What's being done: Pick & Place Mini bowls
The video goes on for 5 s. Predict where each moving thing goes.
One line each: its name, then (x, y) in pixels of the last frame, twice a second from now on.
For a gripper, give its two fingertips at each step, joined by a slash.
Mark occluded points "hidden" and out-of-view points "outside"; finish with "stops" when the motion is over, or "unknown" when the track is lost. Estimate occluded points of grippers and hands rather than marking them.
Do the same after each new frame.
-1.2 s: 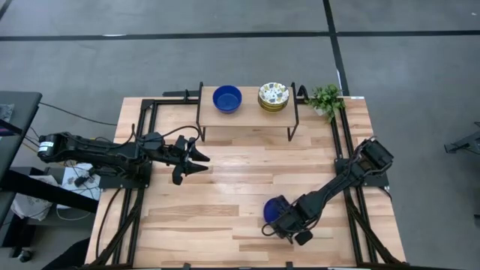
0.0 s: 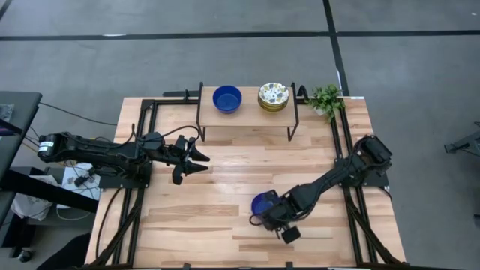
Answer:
blue mini bowl: (265, 205) (252, 203) (240, 201) (221, 153) (211, 111) (218, 97) (223, 86) (226, 88) (226, 90) (226, 94) (226, 96)
robot's right gripper: (273, 222)/(273, 222) (256, 224)/(256, 224) (257, 209)/(257, 209) (244, 175)/(244, 175) (221, 107)/(220, 107) (229, 103)/(229, 103) (230, 101)/(230, 101) (234, 103)/(234, 103) (233, 104)/(233, 104) (232, 103)/(231, 100) (234, 102)/(230, 93)

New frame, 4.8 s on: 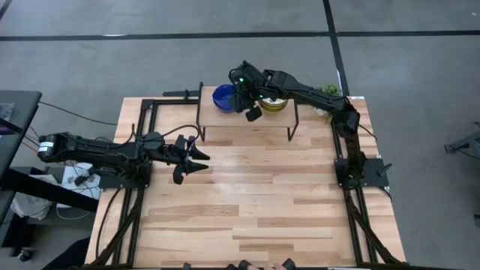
robot's left gripper: (211, 159)/(209, 167) (211, 159)/(209, 167) (211, 159)/(209, 167) (211, 159)/(209, 167) (211, 159)/(209, 167) (211, 159)/(209, 167) (211, 159)/(209, 167) (210, 159)/(208, 167) (210, 159)/(207, 167) (206, 157)/(203, 165) (188, 152)/(186, 160)
robot's right gripper: (234, 102)/(231, 96) (232, 102)/(228, 93) (232, 100)/(231, 97) (234, 101)/(234, 101) (232, 105)/(231, 103) (230, 105)/(226, 96) (239, 114)/(239, 113) (242, 117)/(242, 117) (264, 128)/(264, 128) (296, 137)/(296, 137) (309, 135)/(309, 135)

